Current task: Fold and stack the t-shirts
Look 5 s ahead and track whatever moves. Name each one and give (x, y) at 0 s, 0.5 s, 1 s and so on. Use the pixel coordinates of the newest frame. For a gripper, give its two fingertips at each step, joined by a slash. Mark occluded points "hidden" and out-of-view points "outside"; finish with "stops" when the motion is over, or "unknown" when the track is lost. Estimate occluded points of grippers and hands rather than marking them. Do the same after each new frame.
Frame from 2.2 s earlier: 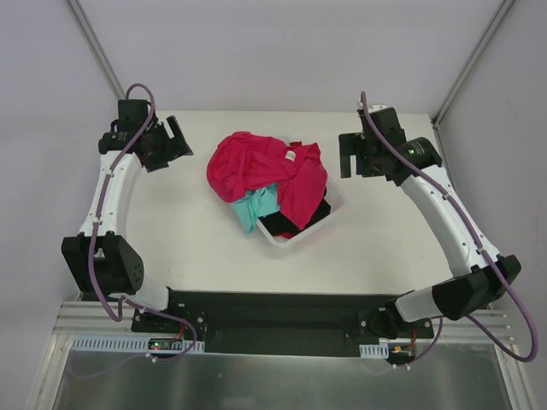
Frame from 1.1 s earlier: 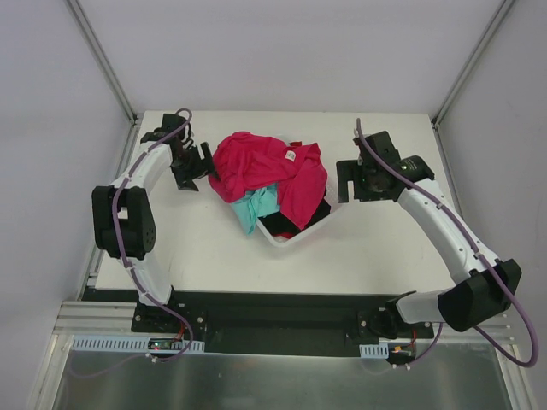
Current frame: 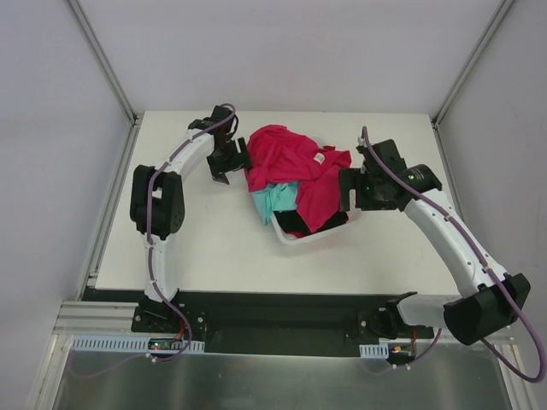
white plastic basket: (307, 188) (325, 186) (328, 185) (328, 185) (329, 185) (332, 181) (336, 178) (340, 175) (340, 175) (355, 170) (393, 159)
crimson pink t-shirt: (299, 170) (318, 168) (323, 167) (323, 167) (324, 166) (327, 163) (331, 160) (334, 156) (336, 156) (353, 151) (389, 140)
teal t-shirt: (276, 196) (293, 191) (297, 189) (297, 189) hidden hidden hidden (315, 187) (314, 187) (323, 180) (356, 169)
black t-shirt: (310, 211) (324, 209) (327, 208) (327, 208) (327, 208) (332, 204) (337, 201) (343, 197) (343, 197) (357, 192) (394, 179)
bright red t-shirt: (298, 232) (308, 229) (310, 228) (310, 228) (311, 228) (318, 224) (325, 221) (335, 219) (335, 219) (335, 219) hidden
robot's left gripper: (230, 182)/(251, 174) (258, 170)/(277, 162) (224, 155)/(246, 146) (183, 165)/(206, 156) (177, 169)/(201, 161) (175, 170)/(199, 161) (174, 172)/(198, 163) (173, 173)/(197, 164) (169, 171)/(193, 161) (169, 178)/(194, 168) (169, 176)/(193, 165)
robot's right gripper: (341, 207)/(371, 206) (339, 210)/(370, 209) (325, 221)/(353, 215) (289, 232)/(313, 222) (258, 246)/(282, 232) (258, 249)/(282, 236) (270, 233)/(294, 222) (266, 213)/(290, 203) (257, 211)/(279, 200) (273, 181)/(295, 171) (310, 177)/(334, 171)

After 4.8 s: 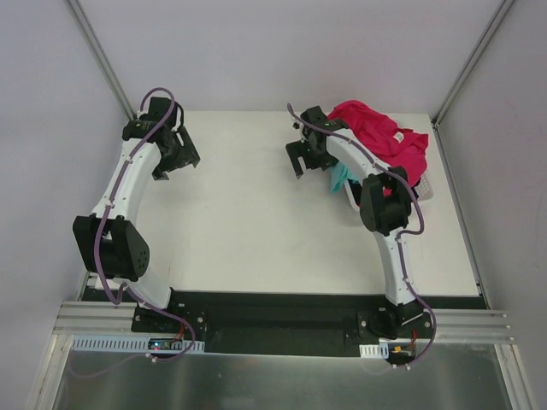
white plastic basket: (385, 161) (410, 155) (420, 154) stops
crimson pink t-shirt: (381, 141) (406, 138) (415, 135) stops
teal t-shirt: (348, 172) (372, 164) (379, 159) (381, 157) (382, 156) (382, 156) (382, 156) (382, 156) (382, 156) hidden (382, 156)
black t-shirt: (385, 181) (411, 175) (419, 174) stops
robot's left gripper: (168, 176)/(193, 166) (170, 181)/(194, 171) (172, 184)/(198, 174) (182, 188)/(208, 179) (190, 187)/(216, 179) (195, 189)/(222, 181) (195, 191)/(222, 183) (196, 192)/(222, 184) stops
robot's right gripper: (300, 177)/(323, 169) (323, 165)/(347, 161) (340, 152)/(364, 150) (337, 139)/(362, 136) (348, 154)/(380, 150) (383, 193)/(416, 193) (391, 211)/(423, 212) (385, 207)/(415, 207) (379, 188)/(409, 190) (374, 184)/(403, 186) (382, 188)/(414, 193)

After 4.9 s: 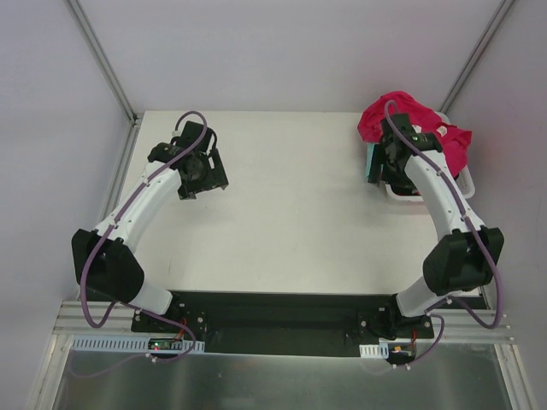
white plastic basket: (424, 154) (424, 152) (424, 149) (421, 138) stops
crimson pink t-shirt: (417, 134) (417, 133) (417, 129) (418, 117) (418, 114) (418, 114) (418, 114) (417, 112) (416, 110) (412, 139) (407, 169)
teal t-shirt: (382, 156) (383, 155) (383, 152) (386, 136) (386, 132) (386, 132) (386, 132) (390, 132) (391, 132) (399, 138) (409, 144)
black t-shirt: (422, 173) (422, 172) (422, 167) (421, 146) (421, 141) (421, 141) (421, 141) (421, 141) (421, 141) hidden hidden
robot's left gripper: (196, 195)/(222, 187) (197, 199)/(223, 191) (197, 199)/(223, 191) (195, 198)/(222, 190) (195, 199)/(222, 192) (196, 199)/(222, 192) (200, 207)/(226, 199) (201, 208)/(227, 199) (203, 208)/(229, 200) (207, 209)/(232, 200) (208, 208)/(234, 200)
robot's right gripper: (381, 185)/(413, 190) (380, 209)/(411, 213) (386, 199)/(415, 205) (380, 178)/(408, 183) (379, 173)/(408, 178) (396, 130)/(427, 138) (400, 140)/(427, 147) (423, 139)/(438, 143) (430, 137)/(431, 137) (448, 65)/(448, 65) (448, 68)/(449, 68)

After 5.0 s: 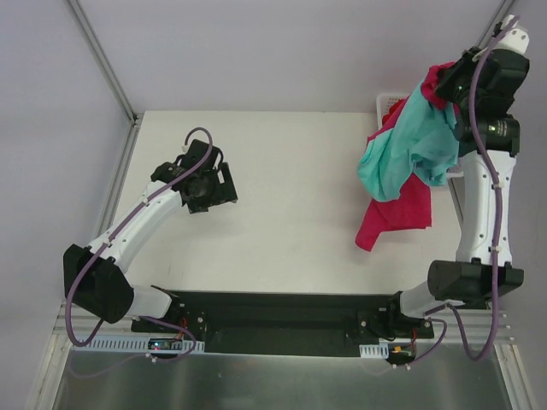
crimson pink t-shirt: (407, 172) (409, 147) (409, 151) (409, 157) (409, 157) (409, 157) (409, 157) (409, 157) (409, 157) (408, 154) (407, 146)
teal t-shirt: (409, 144) (406, 129) (404, 134) (394, 143) (394, 143) (394, 143) (393, 143) (393, 143) (395, 141) (398, 140) (401, 138)
robot's left gripper: (208, 208)/(234, 200) (210, 207)/(236, 200) (210, 208)/(236, 200) (211, 210)/(237, 203) (211, 211)/(237, 205) (211, 213)/(237, 207) (211, 214)/(238, 207) (212, 215)/(238, 209) (213, 213)/(239, 208) (219, 215)/(245, 210) (223, 216)/(250, 212)
robot's right gripper: (444, 71)/(444, 72) (451, 71)/(451, 71) (453, 78)/(453, 78) (428, 115)/(429, 115) (415, 110)/(433, 117) (423, 114)/(424, 115) (421, 114)/(421, 114) (425, 104)/(442, 109) (433, 111)/(444, 115) (437, 112)/(437, 112) (453, 71)/(453, 71)

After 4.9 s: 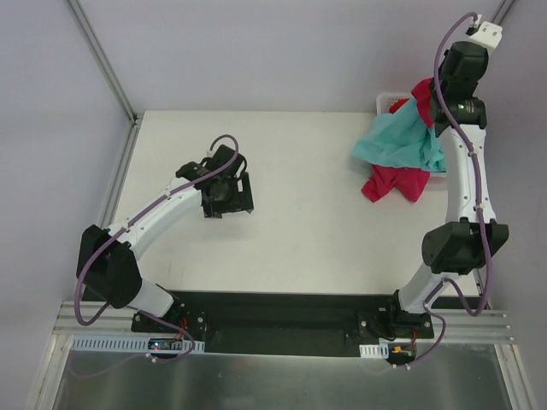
crimson pink t-shirt: (407, 149) (409, 122) (340, 152) (308, 157) (313, 174) (316, 179) stops
teal t-shirt: (402, 139) (397, 126) (323, 174) (297, 195) (289, 209) (289, 212) stops
robot's left gripper: (222, 215)/(249, 211) (224, 221)/(251, 216) (224, 226)/(251, 221) (224, 226)/(251, 221) (218, 224)/(246, 219) (201, 219)/(229, 211) stops
robot's right gripper: (451, 75)/(451, 75) (446, 41)/(446, 41) (328, 102)/(328, 102) (312, 123)/(312, 123) (308, 150)/(333, 146) (306, 201)/(324, 197) (298, 208)/(313, 205) (302, 212)/(304, 212) (296, 210)/(304, 208) (290, 233)/(309, 226) (284, 228)/(302, 221)

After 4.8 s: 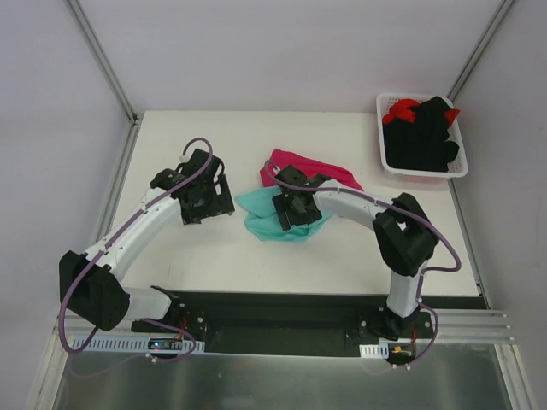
crimson pink t-shirt: (315, 179) (312, 181) (313, 179) (319, 175) (324, 172) stops
teal t-shirt: (285, 212) (284, 211) (296, 193) (317, 163) (339, 133) (370, 116) (401, 102) (419, 97) (435, 102) (432, 117) (440, 125)
robot's left gripper: (201, 220)/(229, 213) (201, 218)/(230, 211) (202, 218)/(231, 211) (203, 216)/(232, 209) (206, 217)/(234, 210) (208, 219)/(236, 212) (209, 221)/(236, 213) (211, 222)/(238, 215) (212, 215)/(239, 208) (214, 214)/(241, 208) (216, 210)/(243, 204)
robot's right gripper: (287, 229)/(307, 222) (293, 223)/(293, 223) (293, 199)/(293, 199) (333, 121)/(334, 121) (360, 77)/(360, 77) (397, 5)/(397, 5) outside outside (475, 32)/(475, 32) (462, 61)/(462, 61) (434, 109)/(434, 109)

